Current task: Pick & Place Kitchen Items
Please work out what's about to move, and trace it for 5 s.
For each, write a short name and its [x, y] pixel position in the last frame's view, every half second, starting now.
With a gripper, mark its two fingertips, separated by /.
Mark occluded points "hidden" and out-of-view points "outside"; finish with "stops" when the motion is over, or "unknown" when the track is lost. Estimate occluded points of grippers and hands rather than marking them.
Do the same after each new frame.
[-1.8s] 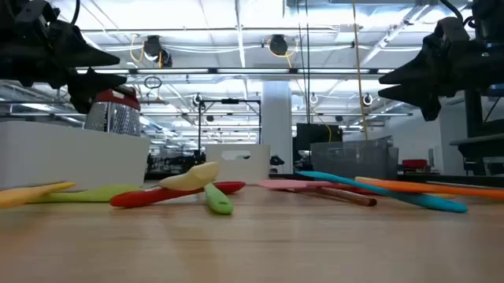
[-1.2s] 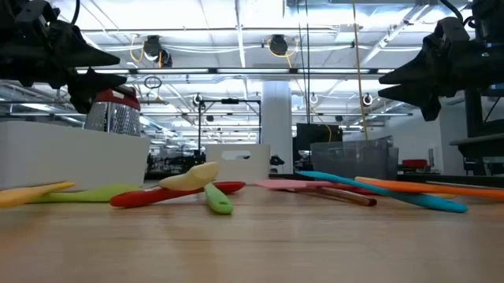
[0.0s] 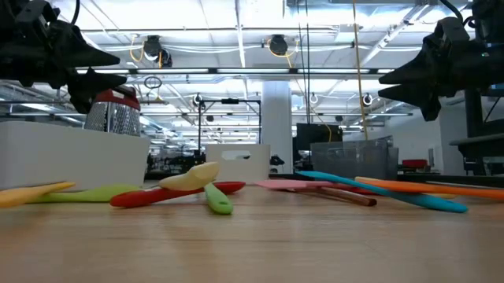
robot's left gripper: [126, 79]/[118, 61] [126, 79]/[118, 61] [126, 79]/[119, 61] [126, 79]/[119, 62] [130, 76]/[125, 60] [130, 72]/[127, 55] [131, 75]/[128, 59] stops
robot's right gripper: [379, 84]/[379, 94] [392, 62]/[385, 76] [394, 59]/[386, 73] [376, 76]/[377, 85] [375, 66]/[375, 76] [360, 28]/[362, 35] [418, 66]/[419, 73] [459, 56]/[463, 70] [489, 66]/outside outside outside

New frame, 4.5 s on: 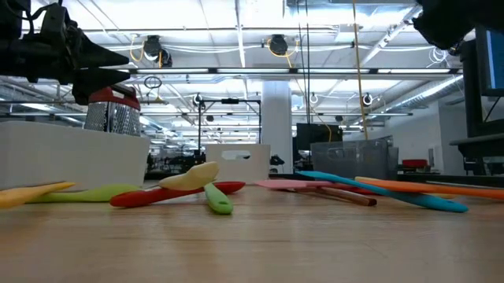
wooden-handled metal utensil: hidden hidden hidden hidden [495, 141] [424, 72] hidden hidden hidden hidden hidden
robot's left gripper: [131, 75]/[129, 61] [131, 75]/[129, 61] [131, 73]/[129, 60] [131, 73]/[128, 59] [130, 72]/[127, 55] [130, 73]/[127, 54] [130, 70]/[127, 49] [134, 38]/[126, 13] [167, 11]/outside outside outside
robot's right gripper: outside outside outside outside outside [426, 62]/[434, 74] outside outside outside/[249, 2] outside outside

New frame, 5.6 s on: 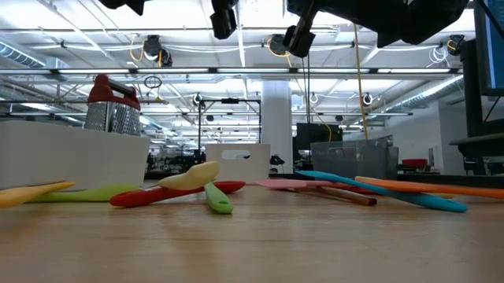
wooden-handled metal utensil: hidden hidden hidden [221, 21] [117, 46] [34, 73] [35, 97] [33, 103] [30, 113] [17, 125] [17, 122]
robot's left gripper: outside outside outside [223, 24]/[225, 18] [104, 70]/[108, 67] [4, 82]/[7, 81] outside [16, 109]/[23, 108] [22, 122]/[29, 121] [16, 128]/[32, 125] outside/[8, 113]
robot's right gripper: outside outside outside/[260, 1] outside/[266, 15] [251, 7]/[247, 42] [246, 34]/[248, 53] [263, 23]/[264, 34] [278, 26]/[279, 36] [279, 30]/[279, 39] stops

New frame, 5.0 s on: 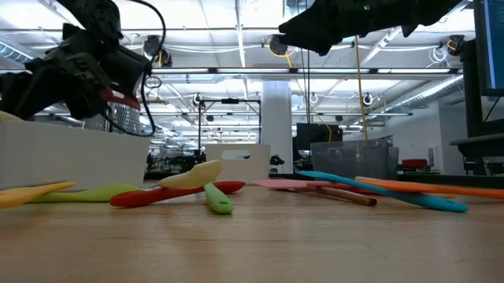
robot's left gripper: outside/[8, 113] [23, 102]/[43, 97] [152, 54]/[157, 42] [159, 46]/[164, 37] stops
robot's right gripper: [279, 30]/[279, 40] [284, 48]/[284, 58] [332, 86]/[329, 98] [413, 75]/[399, 102] [407, 99]/[401, 123] [414, 121]/[410, 139] [403, 151]/[412, 164] [394, 171]/[410, 178] [411, 211]/[430, 209] [427, 211]/[436, 209] [417, 191]/[423, 192]

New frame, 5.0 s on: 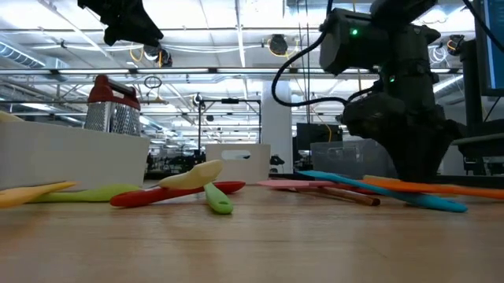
light wooden-handled utensil: [413, 184] [340, 85] [288, 18] [275, 7] [275, 13] [269, 8] [265, 13] [256, 28] [246, 43] [206, 58] [132, 77]
robot's left gripper: [160, 45]/[164, 38] [163, 41]/[166, 31] outside outside [264, 14]/outside [269, 20]/outside [278, 17]/outside [275, 9]/[275, 2] [266, 34]/[267, 28] [219, 61]/[221, 56] [141, 94]/[145, 91]
robot's right gripper: [417, 191]/[423, 192] [344, 87]/[349, 94] [279, 10]/[280, 20] [267, 1]/[268, 11] [268, 8]/[268, 17] [264, 1]/[264, 10] [258, 6]/[259, 15] [258, 8]/[259, 17] [269, 7]/[271, 35] [286, 46]/[288, 68] [276, 57]/[276, 69]

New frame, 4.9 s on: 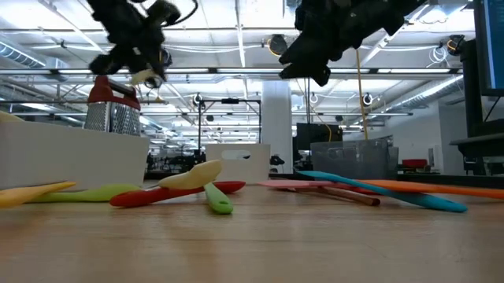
light wooden-handled utensil: [143, 76] [85, 78] [39, 88] [32, 100] [29, 108] [27, 108] hidden hidden hidden hidden hidden
robot's left gripper: [159, 87]/[163, 84] [62, 94]/[68, 92] [20, 101]/[25, 100] [11, 112]/[16, 112] [4, 117]/[10, 117] [3, 117]/[10, 118] [6, 121]/[13, 121] outside/[14, 116] [37, 79]/[63, 72] [100, 33]/[118, 3] outside
robot's right gripper: [280, 62]/[280, 75] [272, 51]/[271, 62] stops

